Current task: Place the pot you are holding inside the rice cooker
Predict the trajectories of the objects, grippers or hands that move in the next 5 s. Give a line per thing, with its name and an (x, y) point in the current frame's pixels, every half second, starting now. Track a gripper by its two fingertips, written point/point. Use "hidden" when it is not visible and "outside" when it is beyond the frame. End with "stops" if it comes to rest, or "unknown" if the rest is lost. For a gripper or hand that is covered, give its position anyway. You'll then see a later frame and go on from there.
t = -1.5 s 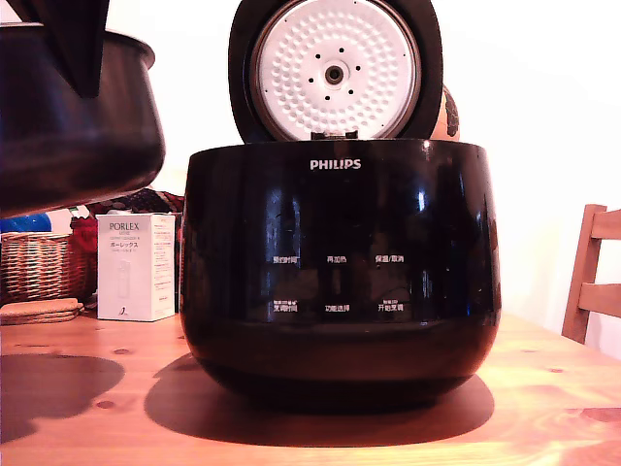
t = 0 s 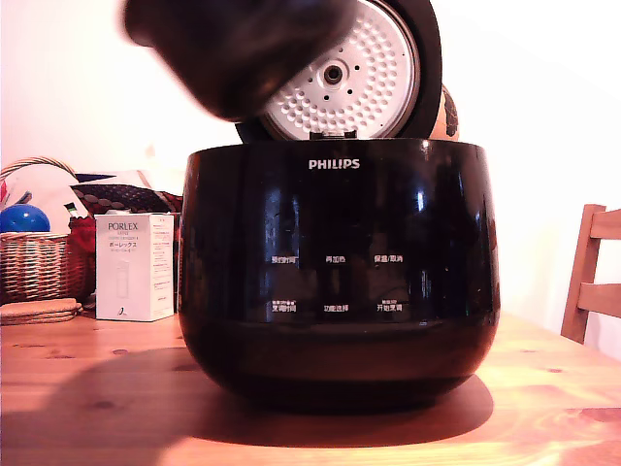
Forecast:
dark metal inner pot: (239, 35) (296, 65) (329, 96) (336, 102) (330, 138) (329, 163) (331, 184) (333, 201) stops
black robot gripper: outside (297, 64)/(300, 58) (311, 97)/(312, 89) (319, 107)/(320, 99) (312, 140)/(315, 132) (312, 120)/(316, 113) (315, 85)/(319, 79) (303, 55)/(307, 49) (234, 42)/(238, 37) (165, 30)/(169, 26) (123, 22)/(128, 18)

